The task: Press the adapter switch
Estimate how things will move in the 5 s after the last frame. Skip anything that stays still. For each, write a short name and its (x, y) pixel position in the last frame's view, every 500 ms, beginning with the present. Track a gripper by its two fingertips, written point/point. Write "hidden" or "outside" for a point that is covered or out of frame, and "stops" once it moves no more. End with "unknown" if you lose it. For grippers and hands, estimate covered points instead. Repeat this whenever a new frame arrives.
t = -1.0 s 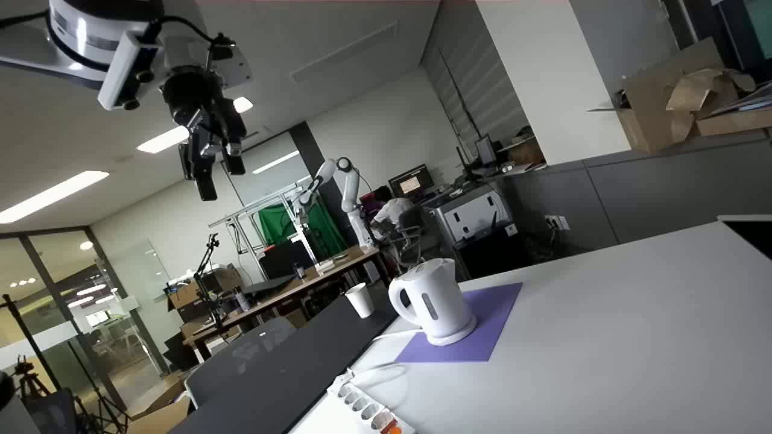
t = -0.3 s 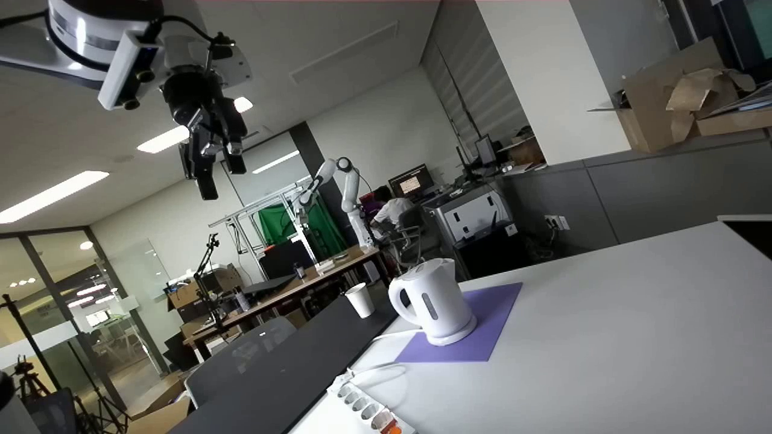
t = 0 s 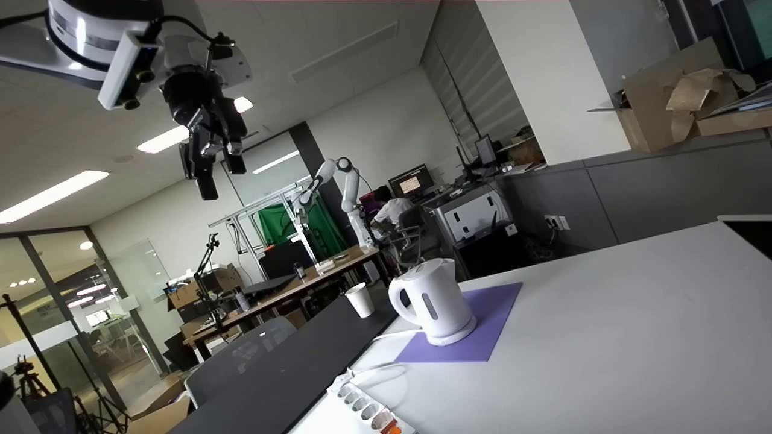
gripper: (240, 173)/(214, 197) (258, 203)/(235, 220) (282, 259)/(272, 262) (302, 298)/(302, 298) (322, 355)/(322, 355) (330, 392)/(330, 392) (331, 390)/(330, 390) (347, 401)/(347, 401) (372, 411)/(372, 411) (385, 416)/(385, 416) (391, 429)/(391, 429)

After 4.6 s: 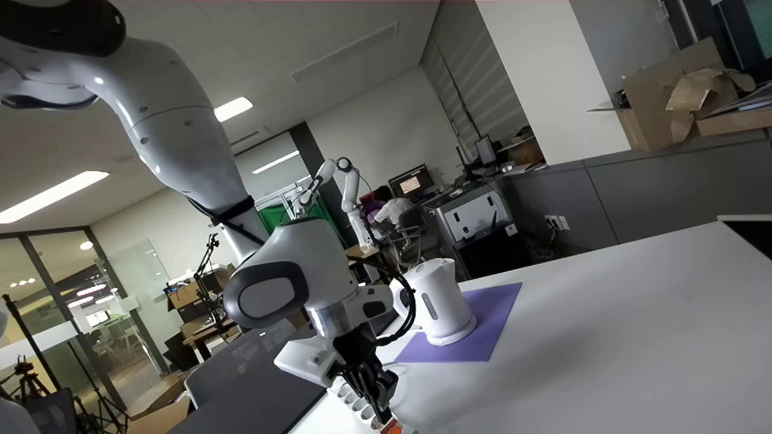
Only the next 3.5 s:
gripper: (387, 418)/(386, 417) (393, 430)/(393, 430) (396, 429)/(396, 429) (399, 430)/(398, 430) (405, 429)/(404, 429) (375, 403)/(374, 403) (365, 399)/(343, 387) (406, 374)/(367, 361)

